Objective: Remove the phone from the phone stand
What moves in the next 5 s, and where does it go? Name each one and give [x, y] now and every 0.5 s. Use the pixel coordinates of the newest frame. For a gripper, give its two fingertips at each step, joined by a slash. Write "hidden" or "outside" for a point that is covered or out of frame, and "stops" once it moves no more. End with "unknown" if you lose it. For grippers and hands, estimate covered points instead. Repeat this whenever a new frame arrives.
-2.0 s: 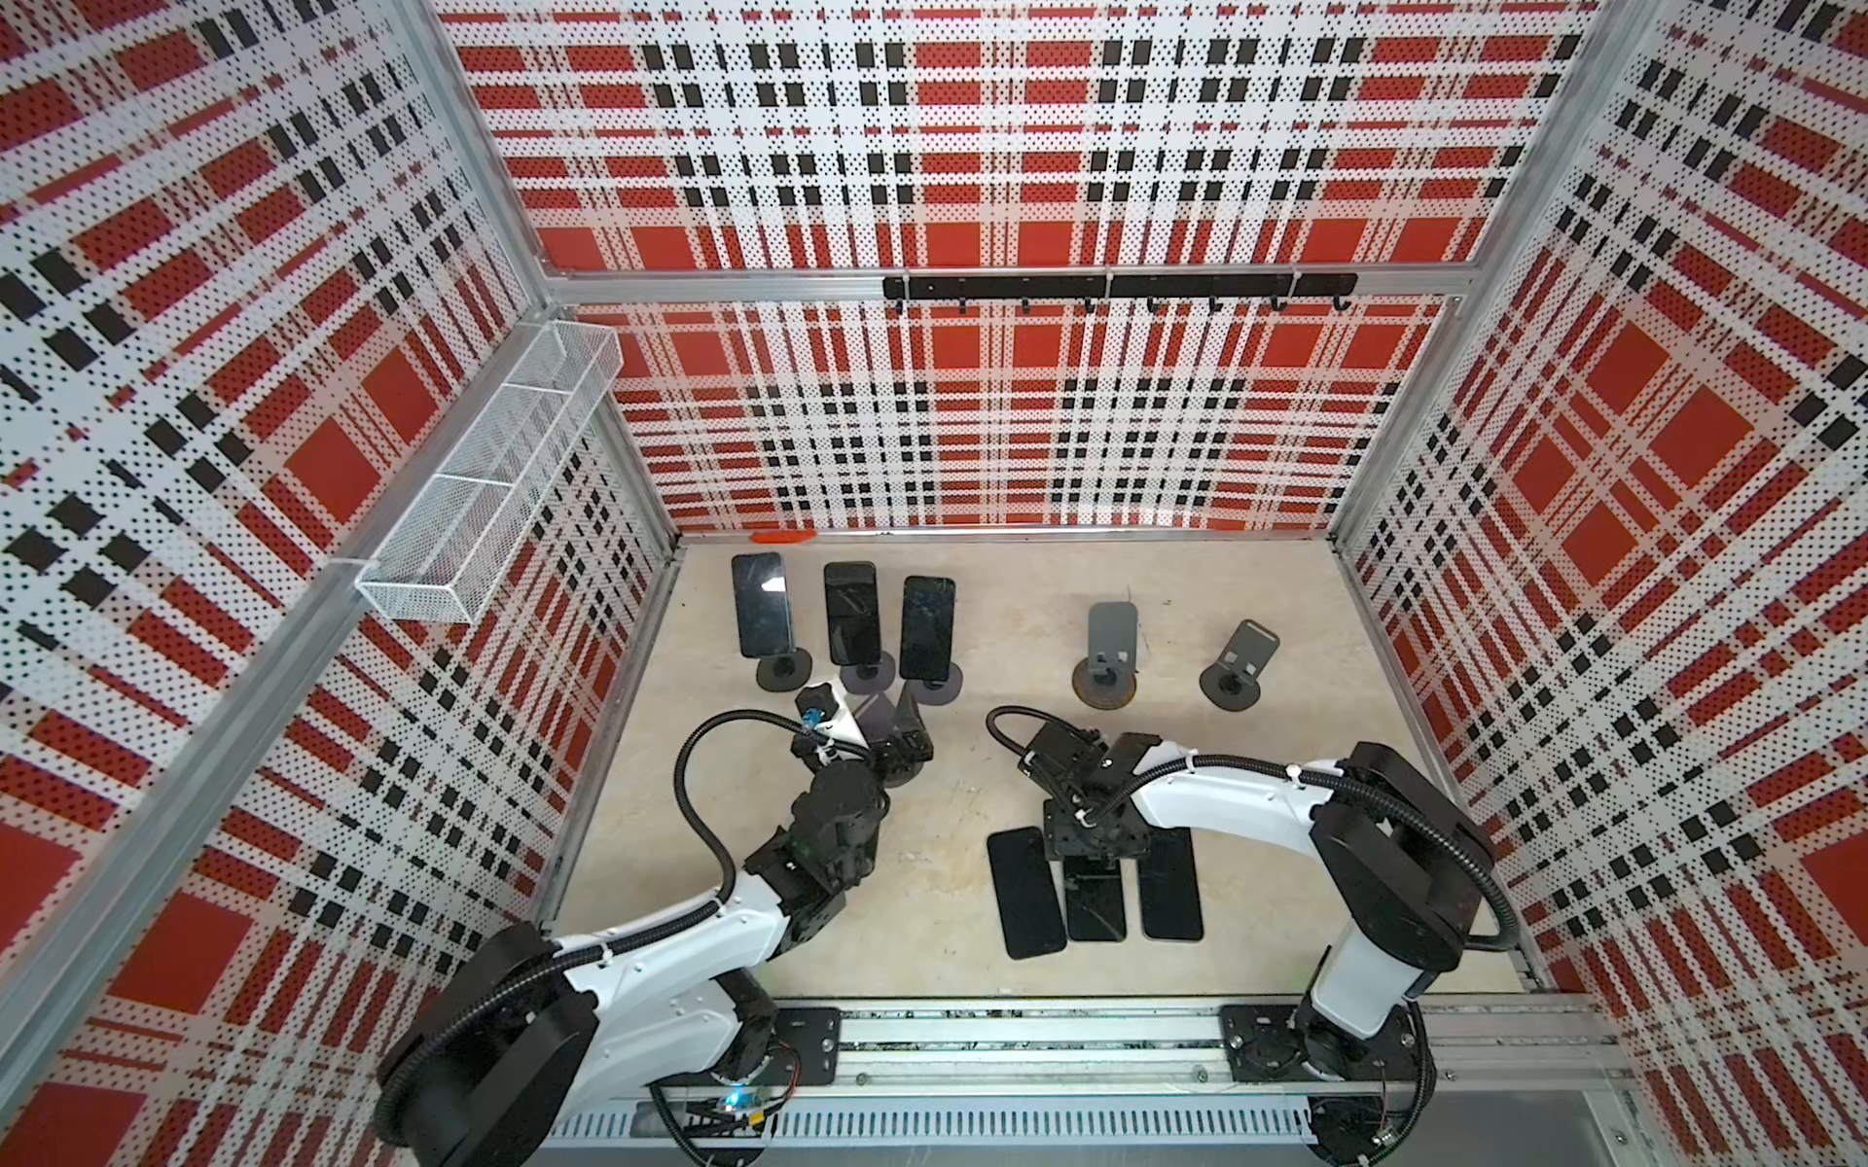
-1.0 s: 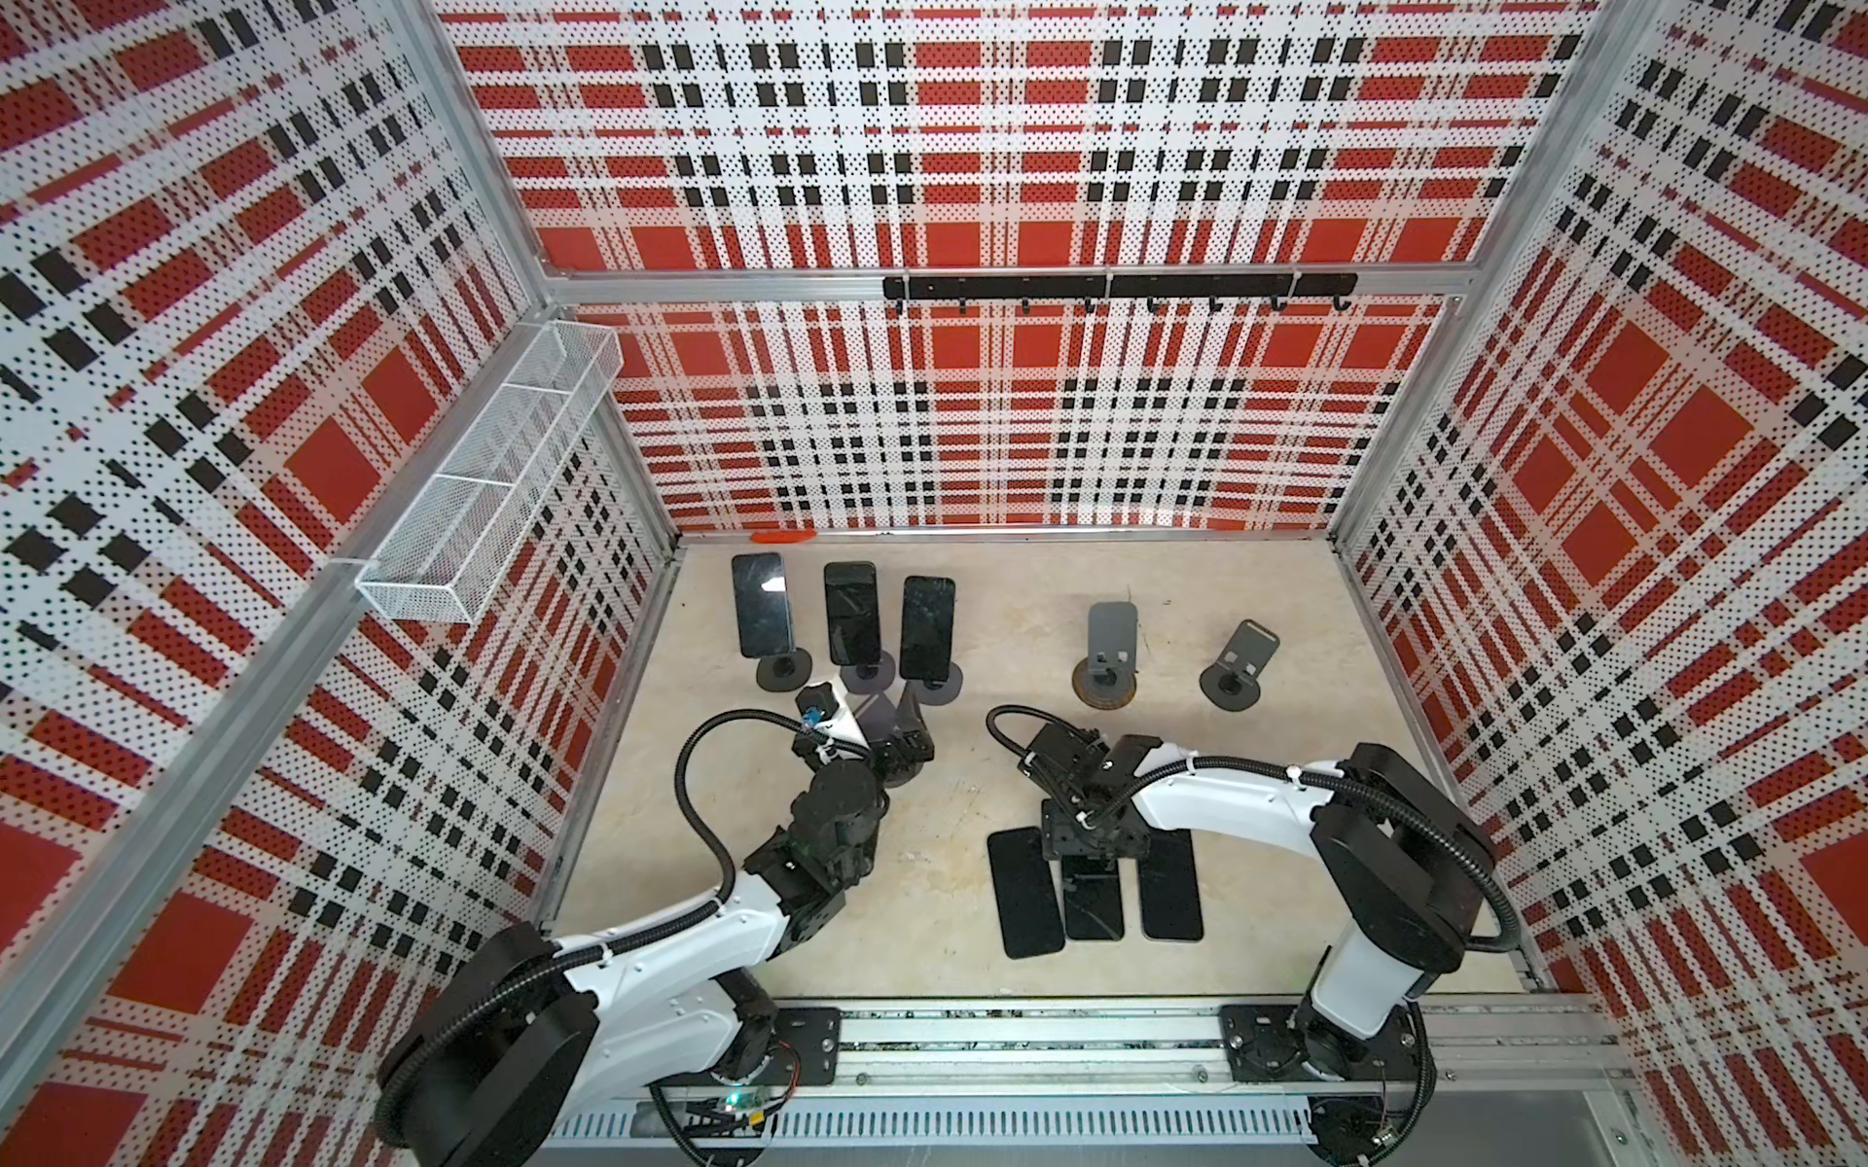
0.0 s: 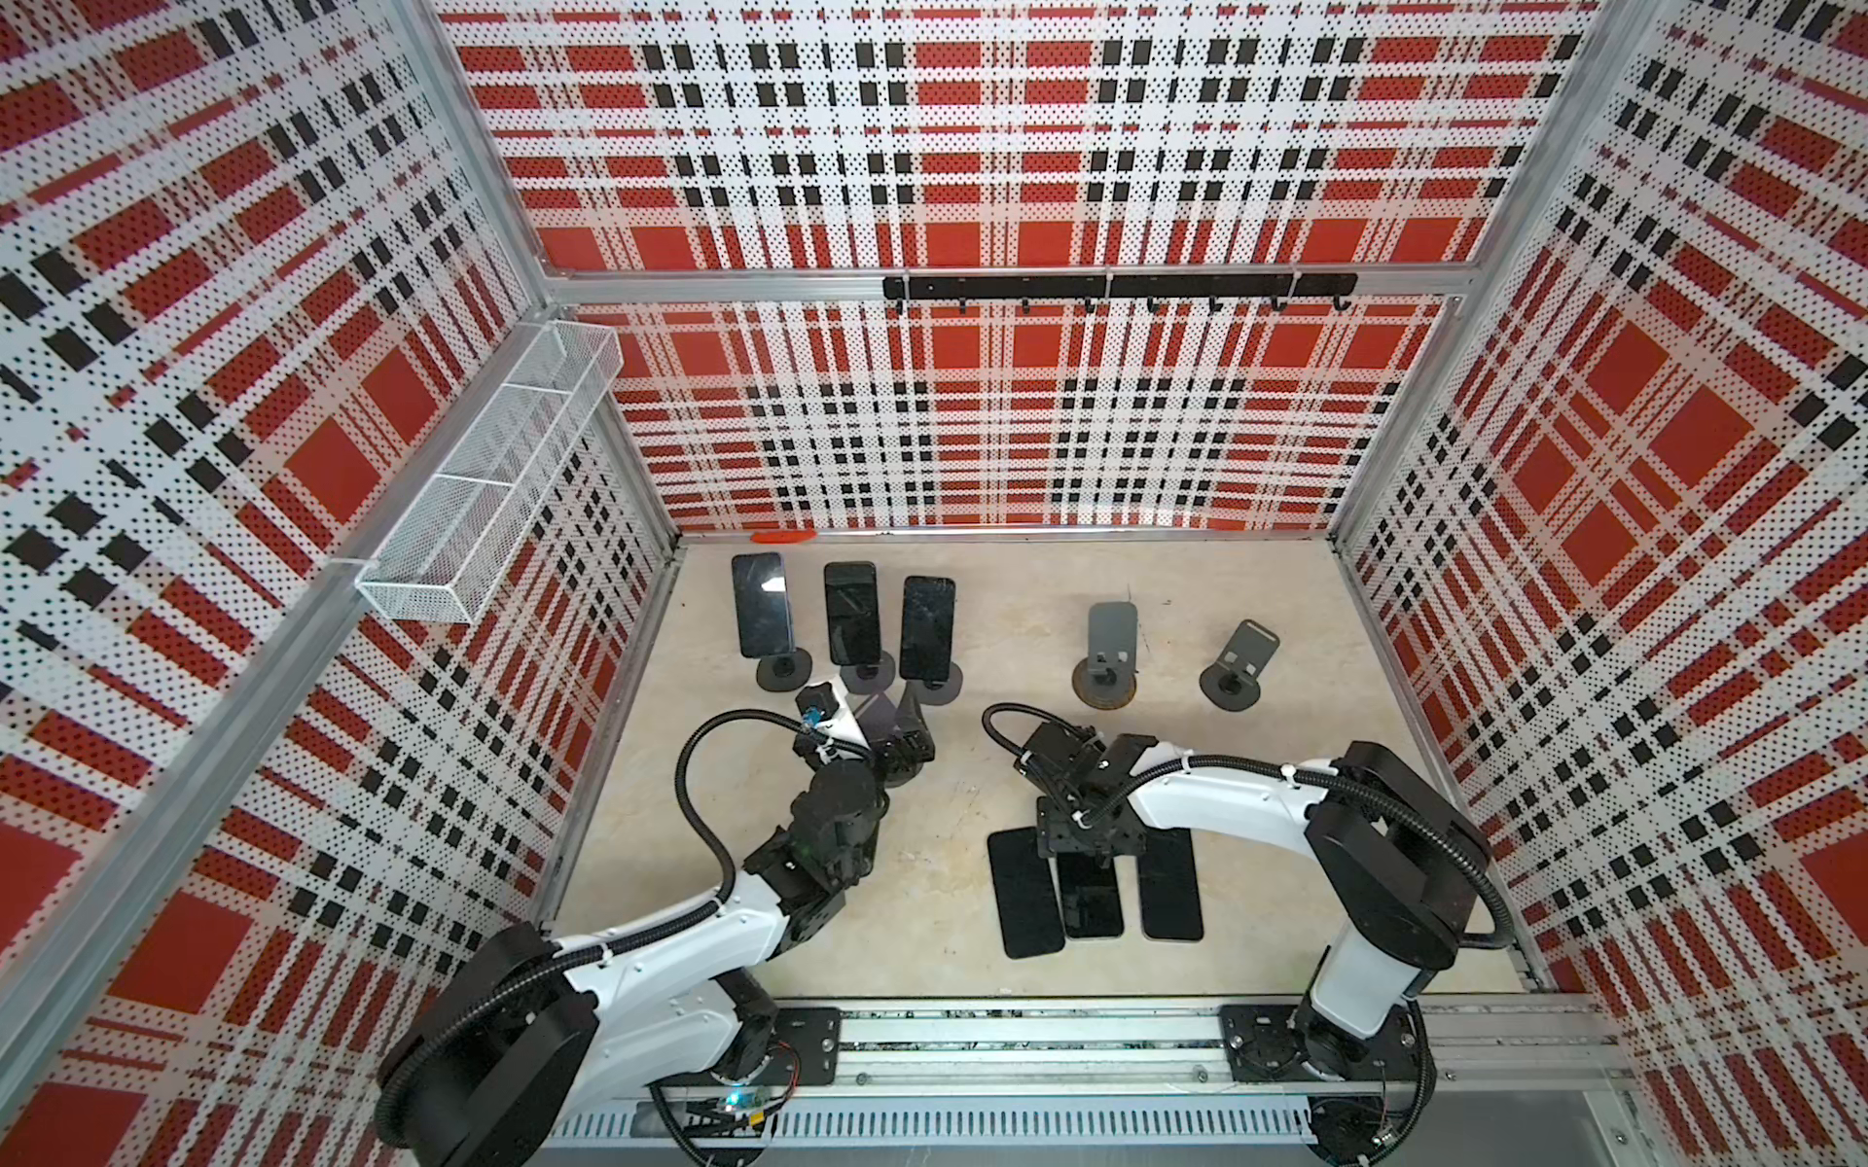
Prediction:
robot's left gripper: [838, 701]/[911, 686] [839, 701]/[911, 686] [840, 701]/[912, 686] [841, 701]/[913, 687] [841, 700]/[913, 686] [829, 668]/[902, 650] [868, 588]/[939, 572] [905, 559]/[974, 549] [902, 560]/[971, 558] [898, 572]/[965, 579] [897, 583]/[963, 591]
robot's right gripper: [1051, 840]/[1110, 839] [1051, 840]/[1110, 839] [1055, 840]/[1113, 840] [1059, 841]/[1117, 842] [1060, 832]/[1127, 834] [1064, 717]/[1134, 725] [1158, 662]/[1230, 684] [1166, 687]/[1233, 703] [1151, 703]/[1213, 713] stops

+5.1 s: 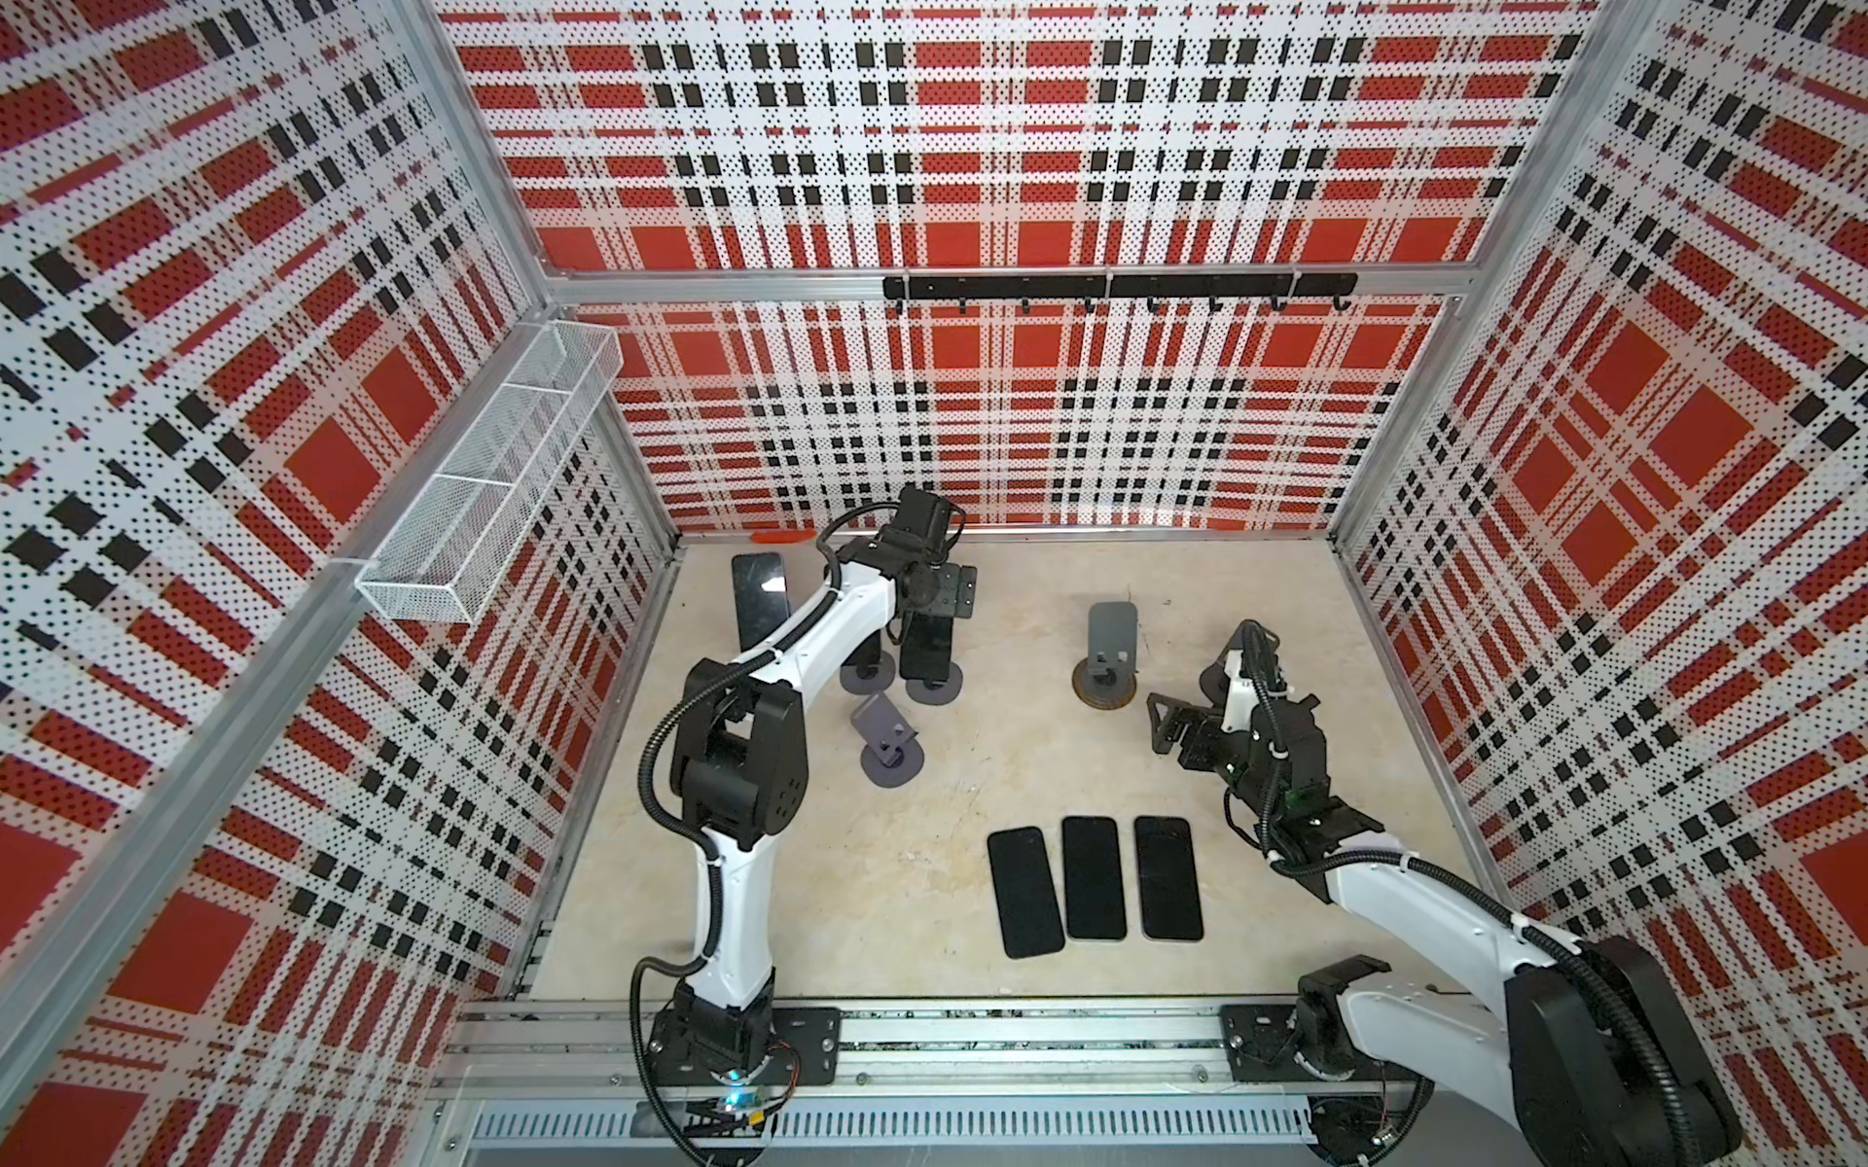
black smartphone: [925, 627] [925, 627] [926, 627] [928, 627] [943, 624] [1012, 679] [1011, 759] stops
robot's left gripper: [898, 587]/[963, 595] [909, 592]/[959, 598] [911, 593]/[961, 598] [909, 593]/[960, 595] [927, 588]/[979, 591] [1005, 628]/[1058, 641] [998, 715]/[1048, 727] stops

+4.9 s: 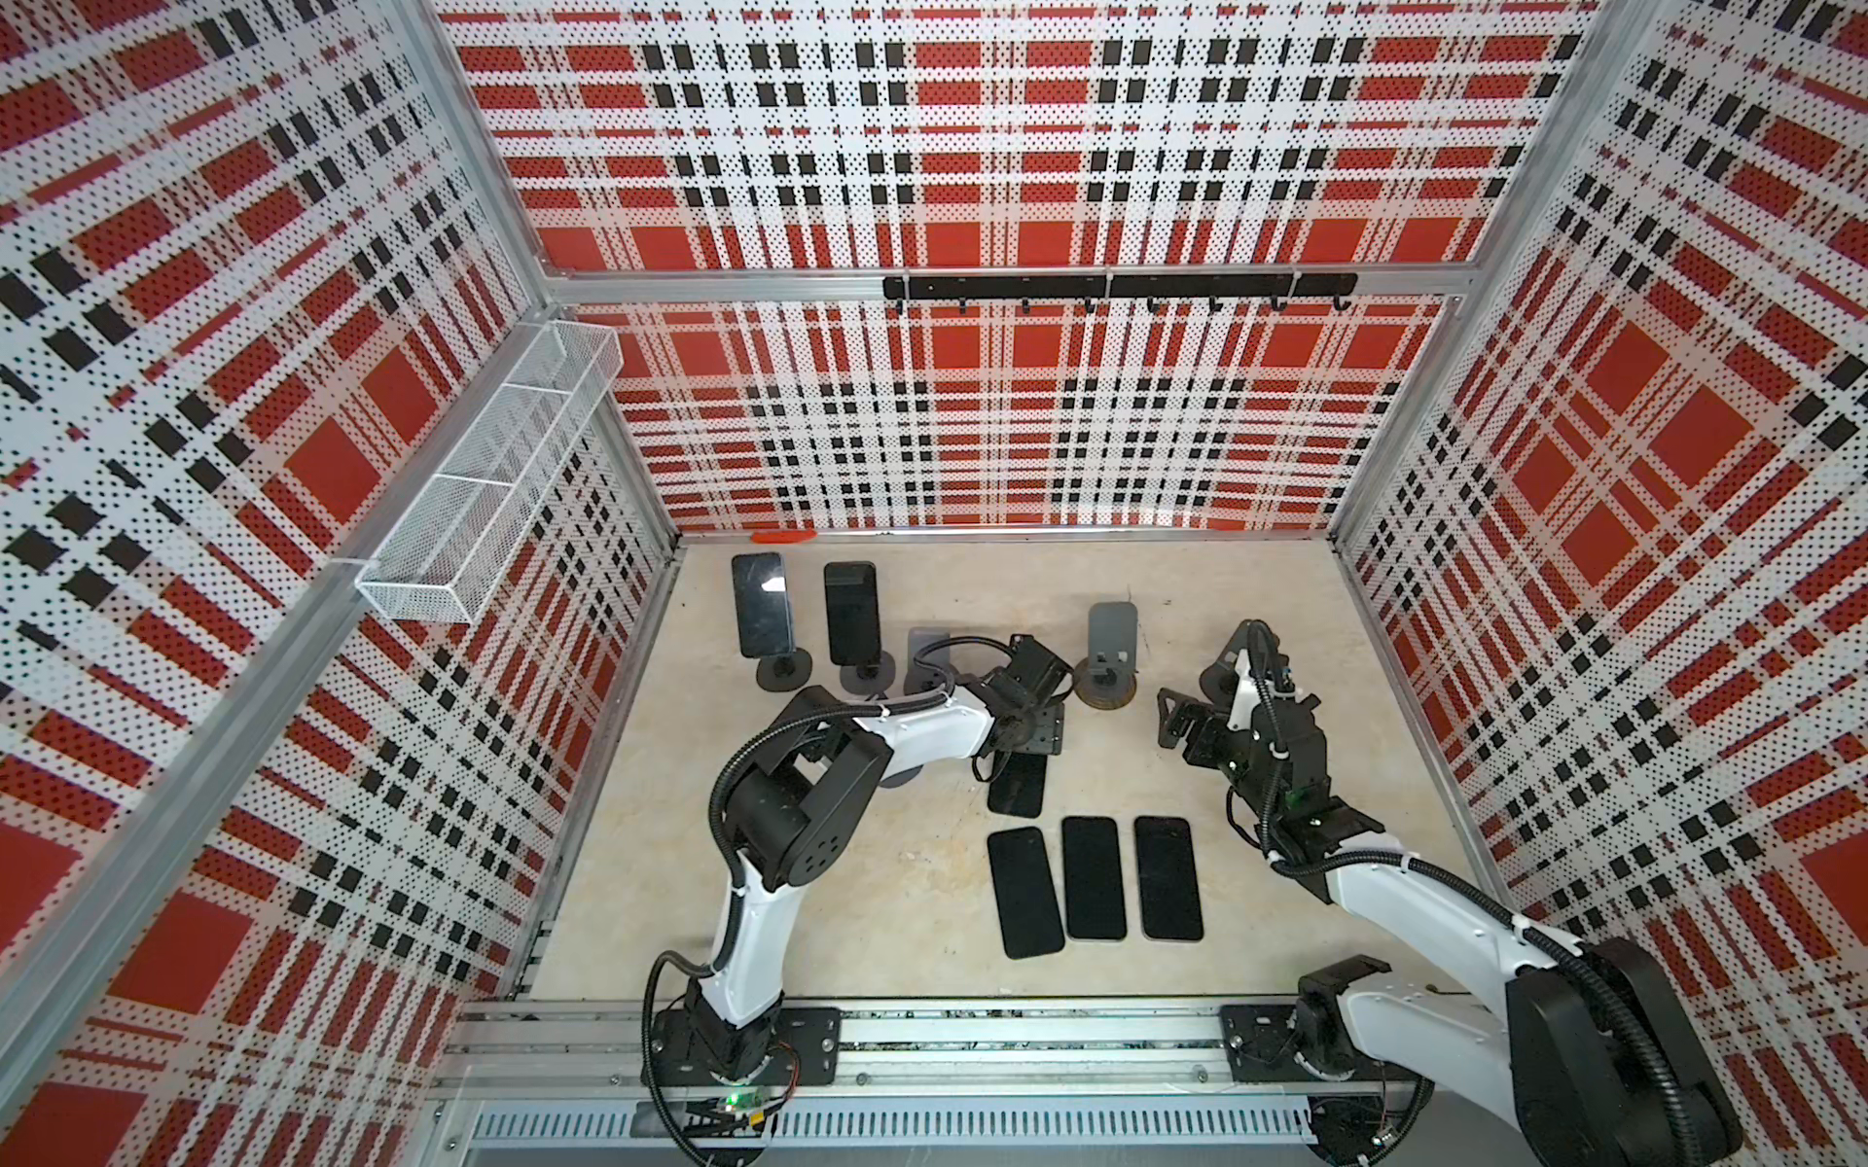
robot's left gripper: [1004, 727]/[1054, 730] [1002, 725]/[1053, 729] [1001, 724]/[1052, 728] [998, 723]/[1050, 728] [996, 724]/[1049, 729] [995, 724]/[1049, 730] [987, 649]/[1048, 654] [850, 575]/[926, 563] [778, 571]/[851, 555] [807, 565]/[877, 560] [810, 573]/[878, 569]

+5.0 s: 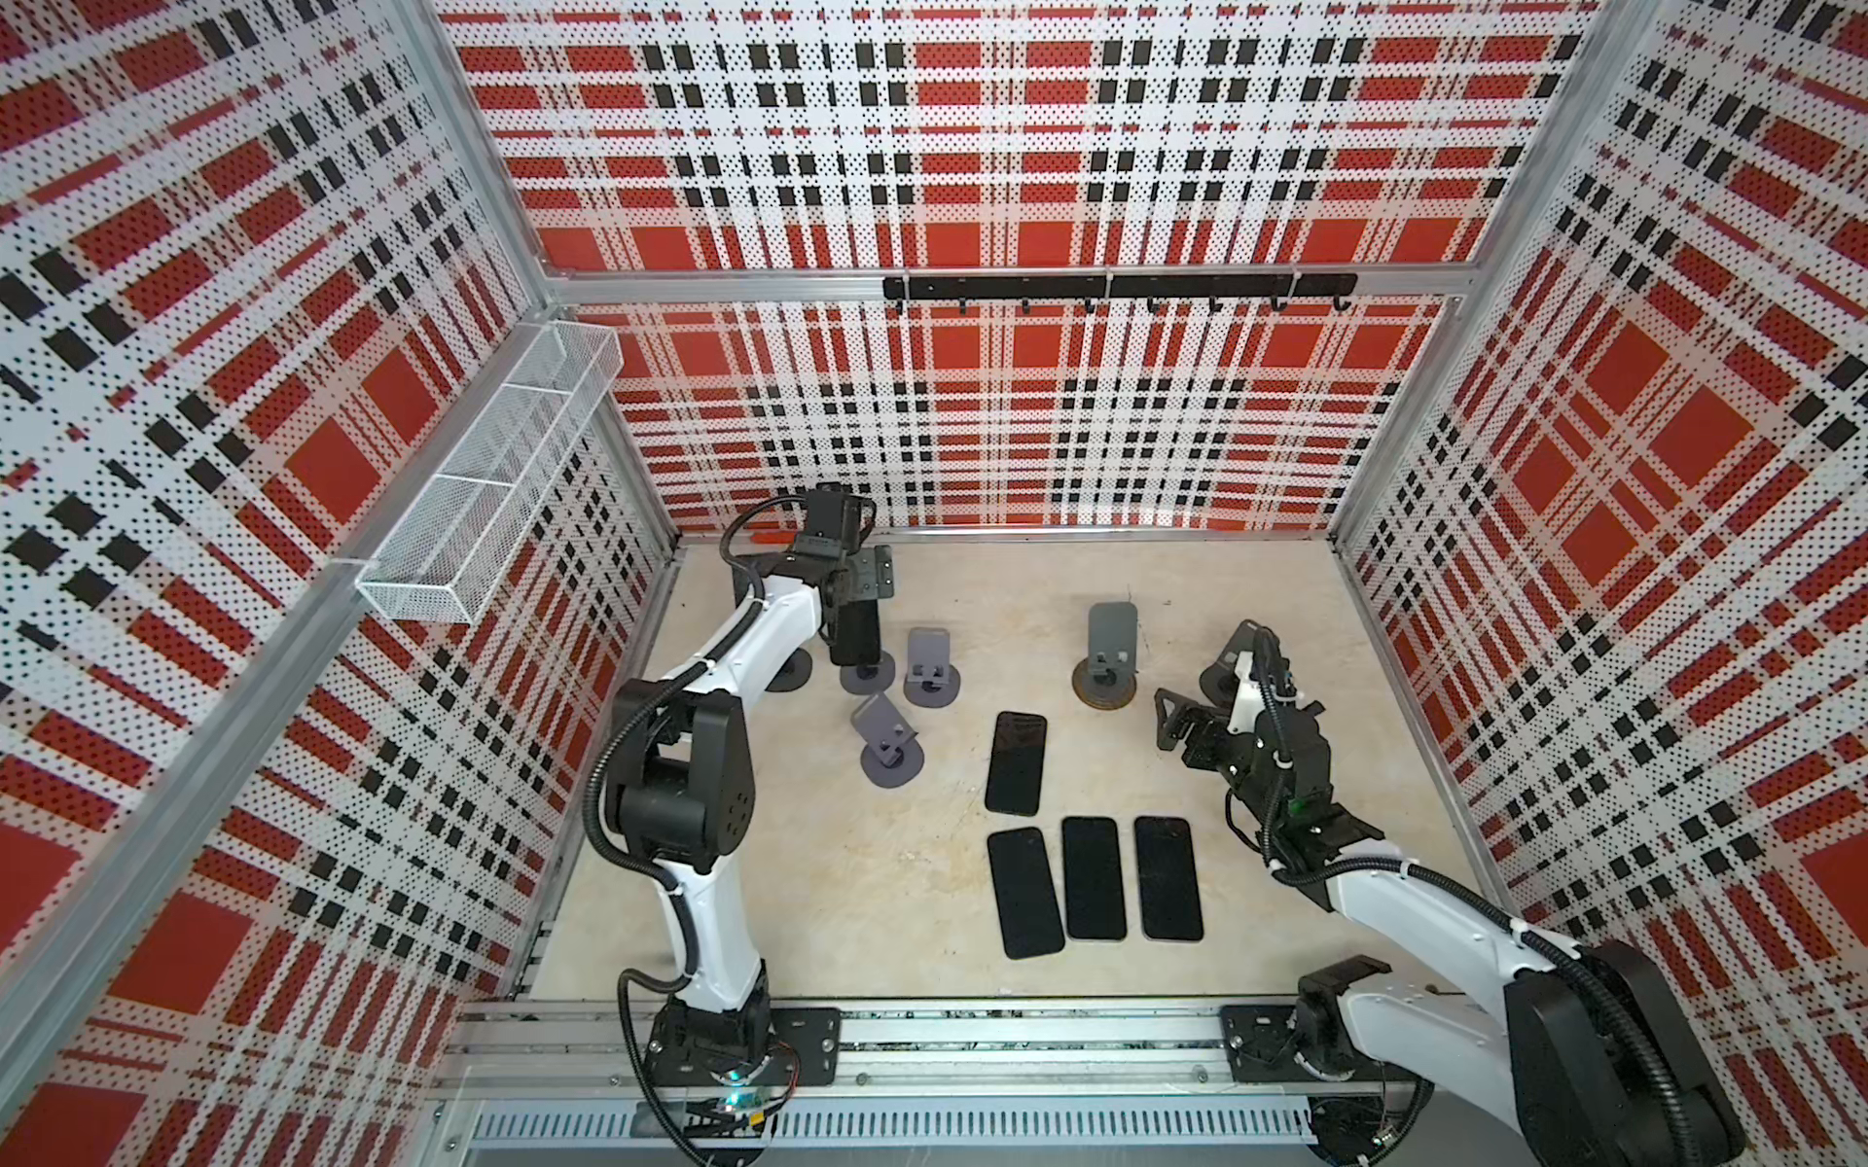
black smartphone: [852, 613] [852, 613] [850, 613] [847, 605] [902, 603] [975, 618] [1014, 643] stops
robot's left gripper: [809, 573]/[877, 569] [820, 581]/[885, 579] [826, 581]/[878, 581] [823, 580]/[875, 579] [832, 546]/[886, 542] [968, 576]/[1020, 581] [1000, 612]/[1051, 618] [1009, 598]/[1059, 604] [1003, 615]/[1052, 622] stops

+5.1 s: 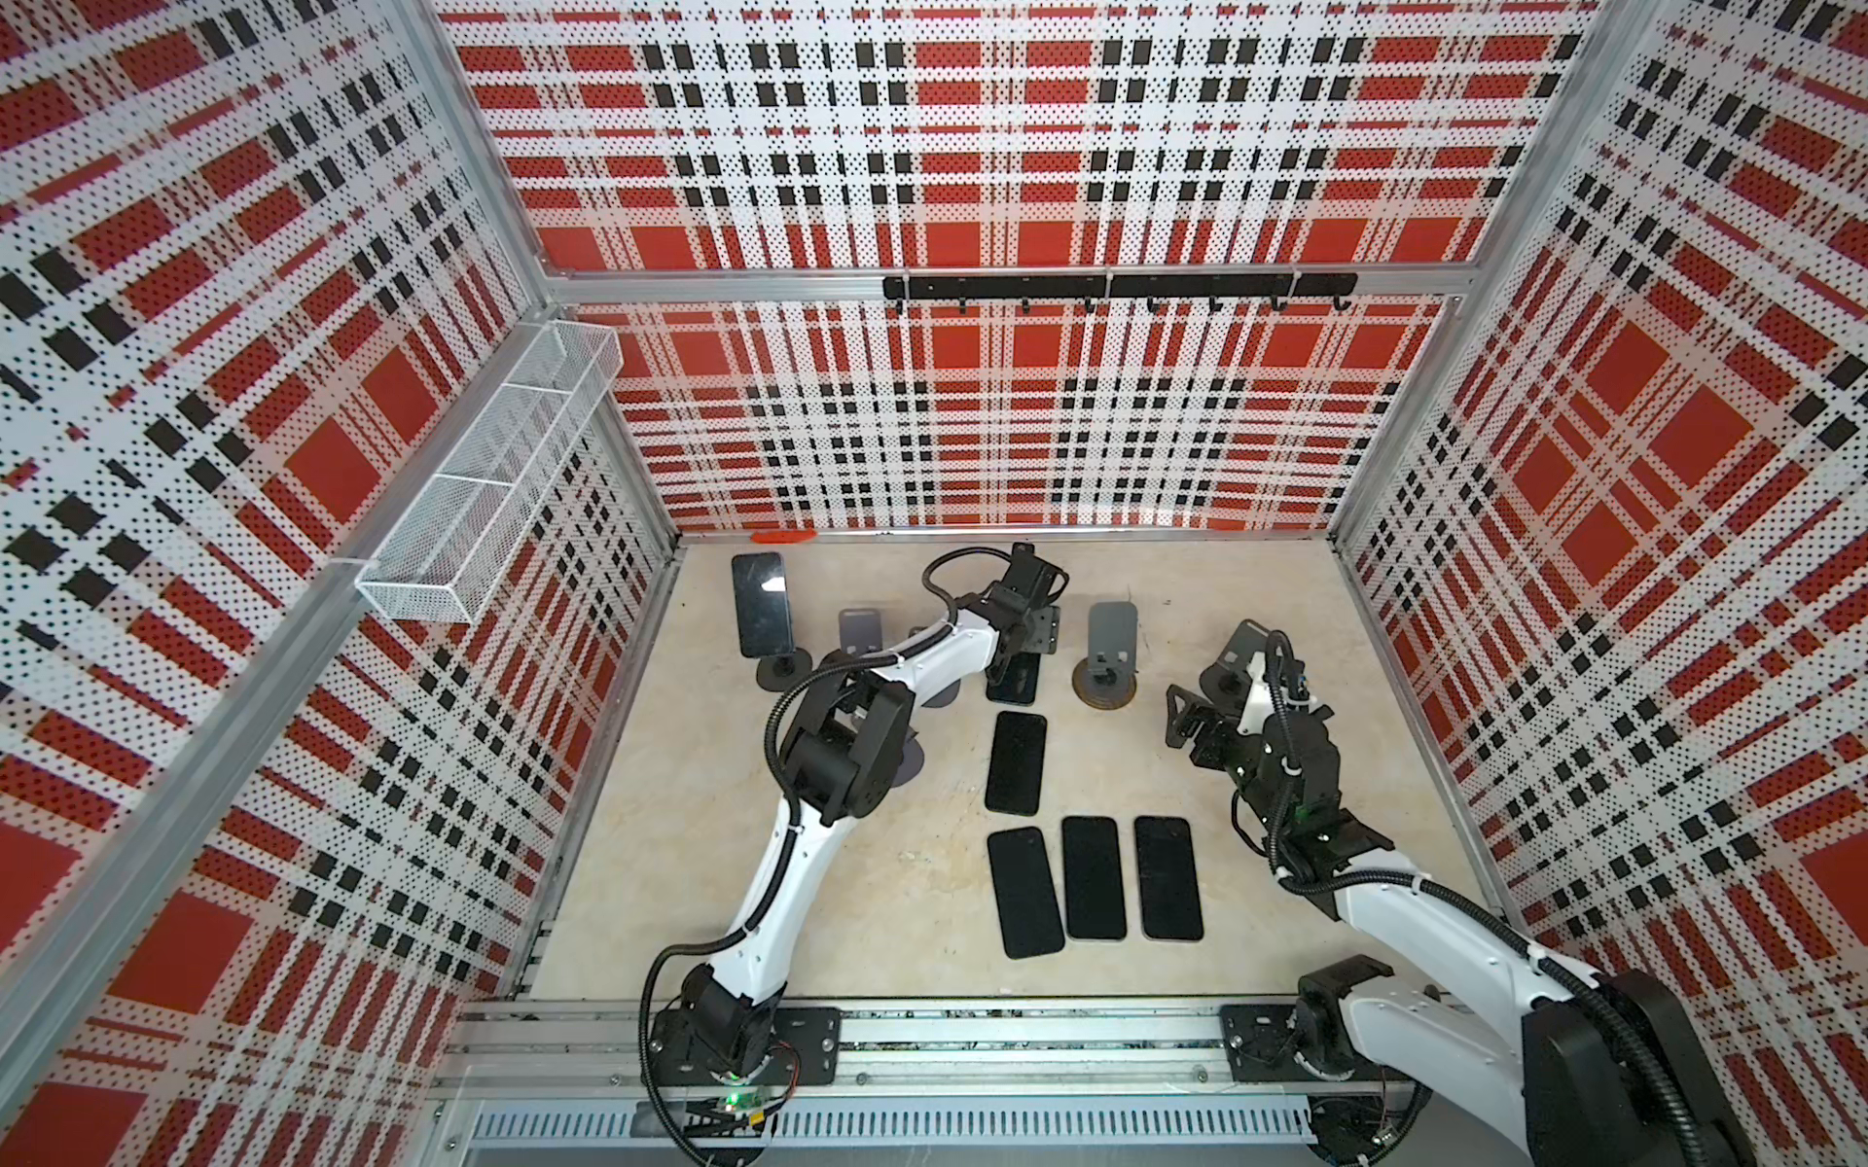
robot's left gripper: [1003, 622]/[1049, 627] [1000, 634]/[1046, 639] [998, 635]/[1046, 640] [997, 634]/[1047, 640] [996, 616]/[1048, 623] [989, 543]/[1053, 552] [859, 528]/[934, 528] [747, 555]/[822, 543] [720, 563]/[790, 549] stops

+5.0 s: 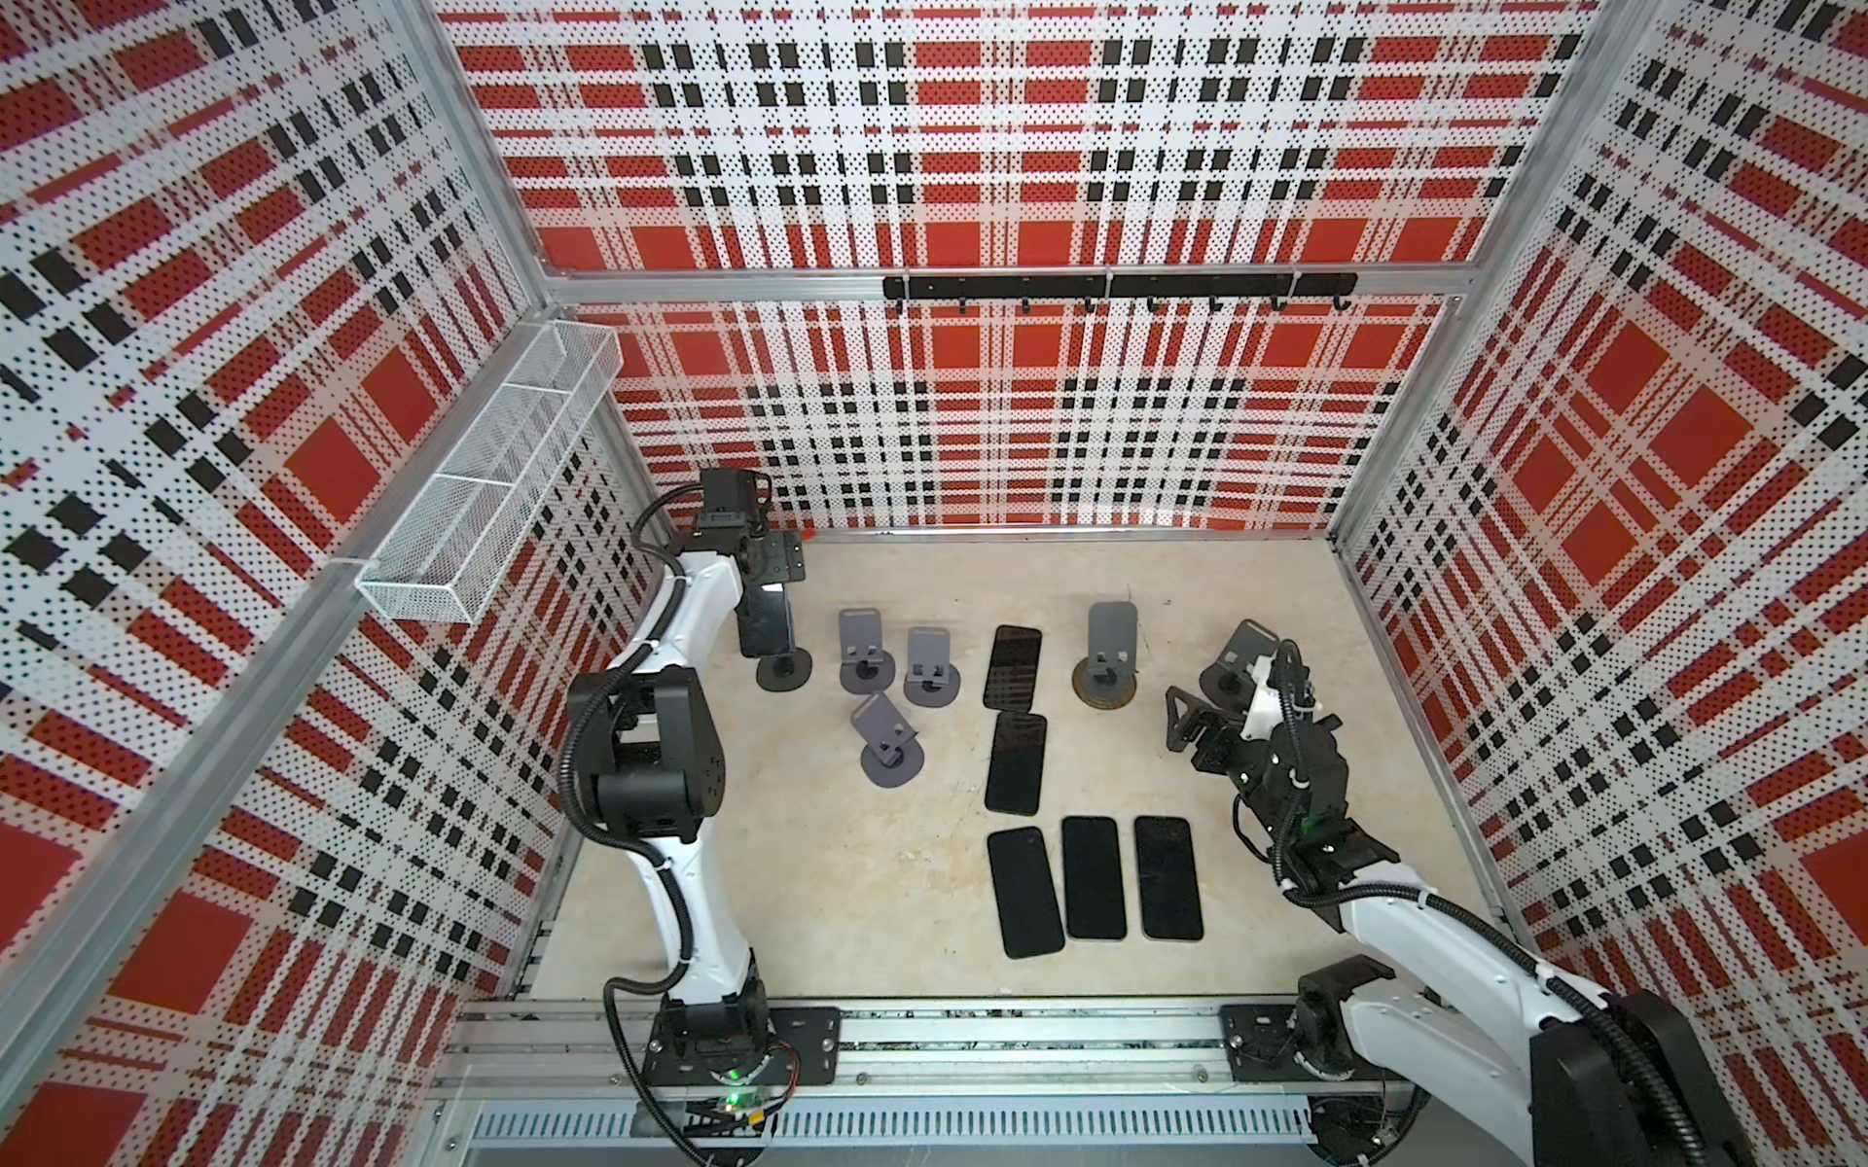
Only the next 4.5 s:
glossy dark smartphone: [762, 604] [762, 604] [762, 604] [762, 604] [764, 604] [767, 604] [769, 603] [808, 614] [902, 645] [996, 676]
robot's left gripper: [719, 566]/[788, 559] [729, 577]/[795, 570] [739, 577]/[790, 572] [736, 578]/[789, 572] [738, 575]/[800, 572] [736, 579]/[794, 575] [745, 581]/[795, 577] [745, 573]/[796, 568] [808, 530]/[860, 526] [959, 602]/[1011, 607]

